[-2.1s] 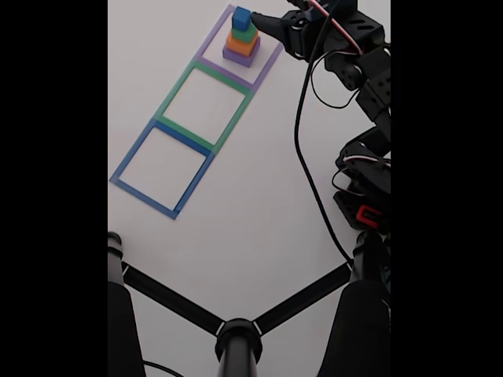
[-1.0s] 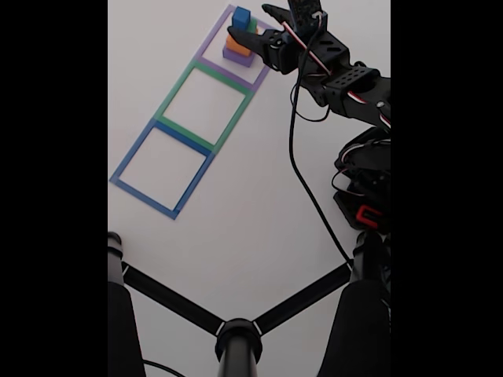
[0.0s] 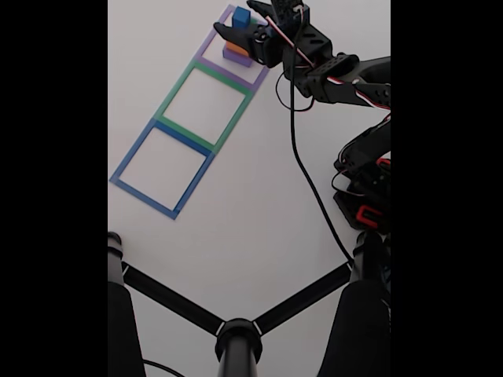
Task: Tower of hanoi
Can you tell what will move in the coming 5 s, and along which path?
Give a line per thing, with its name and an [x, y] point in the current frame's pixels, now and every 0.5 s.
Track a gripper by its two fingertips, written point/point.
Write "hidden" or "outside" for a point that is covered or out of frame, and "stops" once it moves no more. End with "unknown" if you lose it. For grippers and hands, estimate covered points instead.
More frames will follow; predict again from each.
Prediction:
small blue cube: [241, 19] [241, 19] [241, 19] [241, 19] [241, 19] [241, 19] [242, 18] [241, 11] [250, 6] [269, 15] [269, 31]
black robot gripper: [214, 24]/[247, 2] [211, 24]/[244, 1] [215, 26]/[248, 3] [218, 24]/[248, 4] [218, 27]/[247, 8] [221, 27]/[246, 10] [228, 22]/[246, 10] [229, 16]/[245, 6] [239, 14]/[255, 3] [258, 26]/[275, 11] [259, 43]/[276, 24]

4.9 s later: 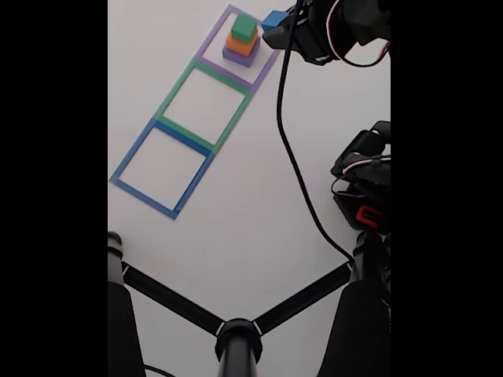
small blue cube: [274, 23] [250, 62] [229, 91] [217, 101] [211, 104] stops
black robot gripper: [263, 35]/[281, 16] [241, 72]/[255, 55] [222, 99]/[234, 83] [210, 108]/[221, 93] [203, 110]/[214, 95] [200, 111]/[212, 94] [194, 109]/[208, 87] [188, 88]/[205, 62] [236, 46]/[250, 30] [275, 13]/[285, 5] outside

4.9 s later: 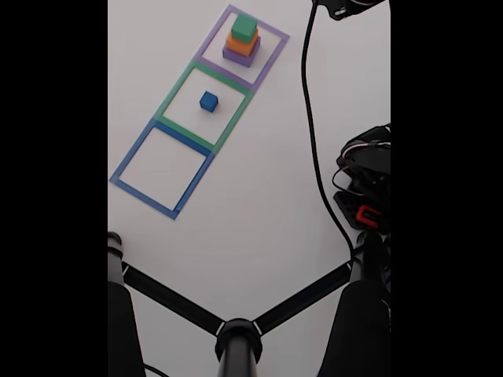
green cube: [244, 28] [244, 28] [244, 28] [244, 28] [244, 28] [244, 28] [244, 28] [244, 28] [244, 28] [241, 26] [239, 17]
black robot gripper: outside outside outside [245, 4]/[265, 0] [244, 23]/[275, 2] [230, 34]/[266, 11] [224, 38]/[259, 15] [221, 39]/[255, 16] [223, 38]/[252, 17] [227, 34]/[251, 18] [227, 25]/[249, 10]

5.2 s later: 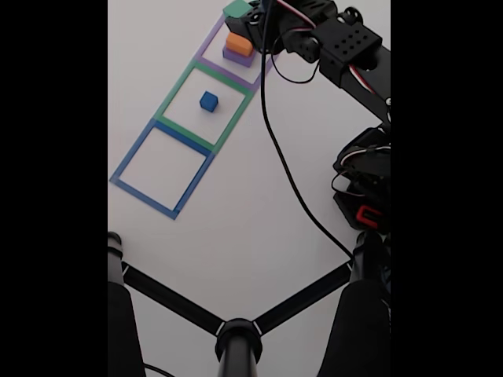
green cube: [238, 12] [265, 14] [234, 50] [219, 118] [189, 156] [178, 161] [167, 166] stops
black robot gripper: [226, 20]/[249, 4] [252, 26]/[274, 3] [226, 66]/[245, 38] [214, 134]/[225, 101] [185, 169]/[193, 142] [173, 173]/[180, 148] [162, 177]/[167, 153] [162, 181]/[167, 150] [159, 166]/[165, 137] [190, 121]/[195, 107] [234, 89]/[240, 71]

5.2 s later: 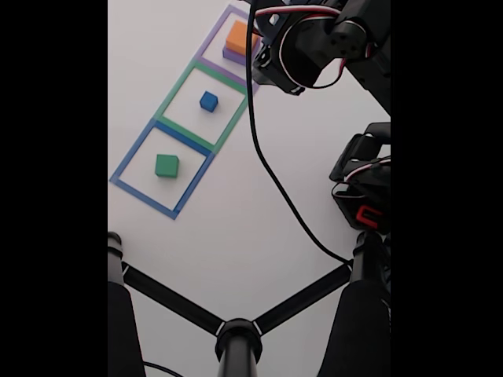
small blue cube: [209, 101] [209, 101] [209, 101] [209, 101] [209, 101] [209, 101] [210, 100] [210, 100] [215, 98] [222, 96] [229, 93]
black robot gripper: [252, 75]/[258, 57] [235, 93]/[251, 64] [212, 116]/[235, 81] [204, 124]/[227, 86] [197, 123]/[220, 85] [196, 120]/[216, 86] [199, 115]/[216, 89] [202, 110]/[215, 92] [209, 107]/[219, 91] [217, 107]/[227, 88] [226, 107]/[235, 85]

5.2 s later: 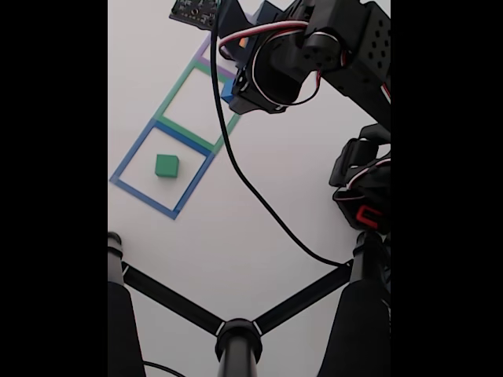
small blue cube: [232, 92] [227, 115] [197, 138] [176, 152] [167, 156] [165, 159] [165, 162] stops
black robot gripper: [229, 107]/[238, 84] [229, 131]/[234, 104] [196, 150]/[201, 127] [172, 163]/[177, 143] [163, 167]/[168, 146] [161, 171]/[166, 149] [160, 175]/[166, 152] [162, 159]/[166, 139] [164, 130]/[168, 114] [203, 87]/[208, 74] [260, 50]/[267, 36]

